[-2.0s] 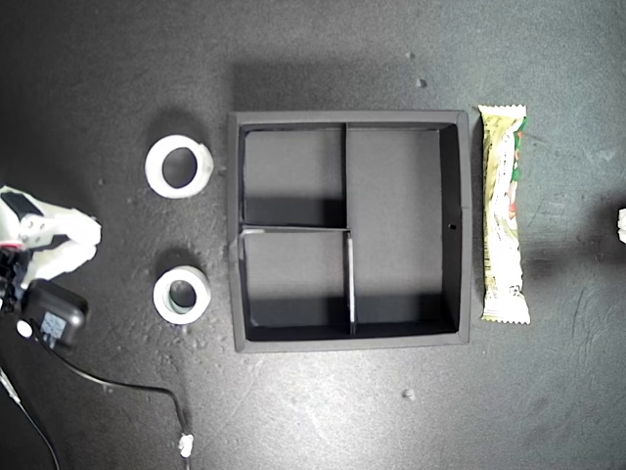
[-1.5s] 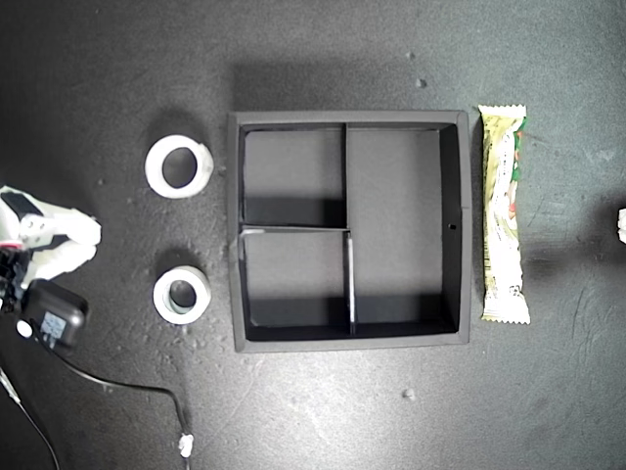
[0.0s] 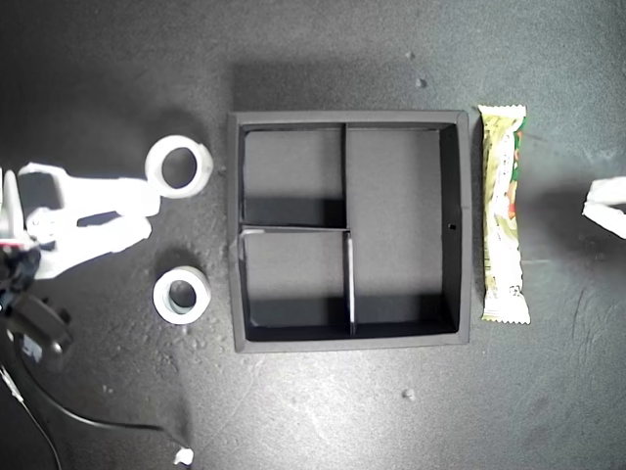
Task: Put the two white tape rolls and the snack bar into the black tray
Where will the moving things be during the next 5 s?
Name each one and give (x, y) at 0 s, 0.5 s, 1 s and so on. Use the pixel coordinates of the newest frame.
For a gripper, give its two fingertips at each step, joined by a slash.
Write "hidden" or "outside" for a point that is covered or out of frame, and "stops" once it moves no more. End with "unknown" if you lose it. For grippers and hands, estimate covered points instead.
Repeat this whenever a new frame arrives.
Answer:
white tape roll: (179, 166) (179, 166) (175, 167) (191, 166) (247, 162) (259, 198) (261, 203) (271, 211) (286, 195) (298, 175) (305, 167)
yellow-green snack bar: (503, 214) (503, 214) (503, 214) (503, 214) (503, 214) (503, 214) (503, 214) (503, 214) (502, 216) (517, 211) (539, 210)
robot's left gripper: (143, 223)/(146, 212) (145, 199)/(154, 179) (150, 198)/(159, 182) (166, 167)/(167, 164) (232, 192)/(233, 189) (242, 216)/(243, 214) (241, 216)/(243, 214) (258, 238)/(260, 236) (258, 213)/(270, 198) (256, 189)/(272, 169) (163, 263)/(172, 247)
robot's right gripper: (578, 205)/(578, 204) (575, 228)/(577, 210) (589, 243)/(592, 214) (584, 237)/(576, 197) (527, 236)/(508, 198) (532, 238)/(514, 196) (543, 240)/(522, 206) (514, 228)/(490, 209) (504, 240)/(480, 225) (498, 234)/(473, 218) (544, 222)/(542, 220)

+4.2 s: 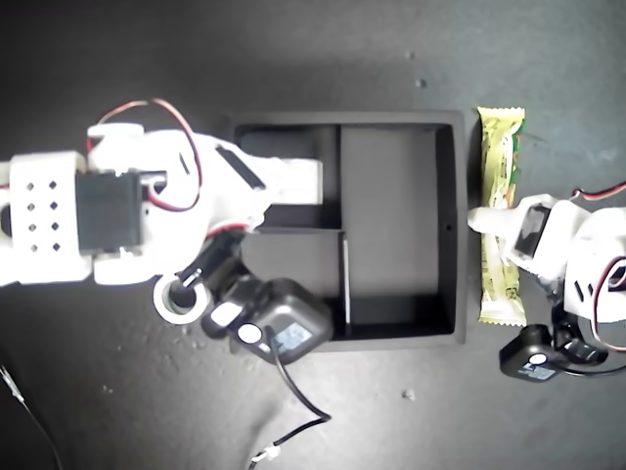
white tape roll: (291, 181) (302, 171) stops
yellow-green snack bar: (501, 216) (527, 207) (543, 221) (482, 210) (427, 211) (406, 203) (402, 198) (406, 199) (408, 199) (410, 199) (404, 202)
robot's left gripper: (255, 205)/(268, 188) (224, 192)/(238, 171) (184, 323)/(192, 312) (190, 340)/(199, 329) (168, 327)/(175, 316) (176, 322)/(183, 310) (164, 321)/(172, 309) (161, 321)/(169, 310) (163, 326)/(170, 316) (155, 314)/(162, 303) (162, 308)/(164, 305)
robot's right gripper: (504, 244)/(480, 228) (502, 223)/(493, 217) (539, 222)/(538, 219) (460, 195)/(458, 193) (399, 241)/(397, 241) (380, 208)/(378, 208) (378, 211)/(376, 211) (385, 212)/(383, 212) (387, 212)/(385, 212) (390, 212)/(388, 212) (388, 205)/(378, 205)

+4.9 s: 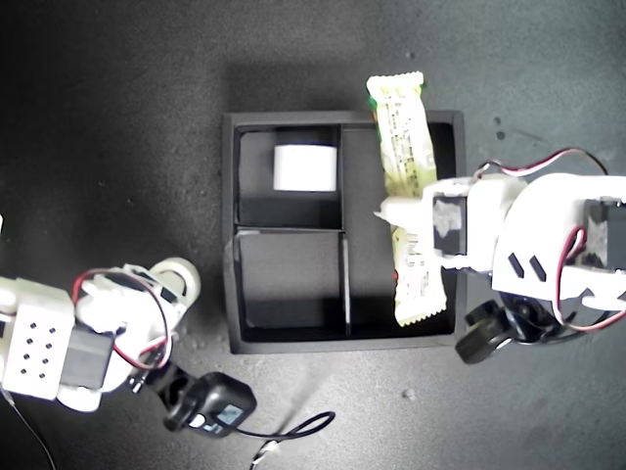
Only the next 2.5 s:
white tape roll: (171, 285) (214, 305) (271, 295) (289, 301) (296, 304) (296, 304)
yellow-green snack bar: (410, 199) (379, 215) stops
robot's left gripper: (162, 308)/(166, 300) (201, 320)/(203, 317) (259, 309)/(263, 303) (191, 292)/(194, 288) (93, 248)/(94, 247) (93, 248)/(93, 247)
robot's right gripper: (388, 210)/(385, 210) (449, 199)/(414, 190) (495, 169)/(494, 168) (526, 158)/(526, 158) (591, 195)/(591, 194) (602, 211)/(602, 211)

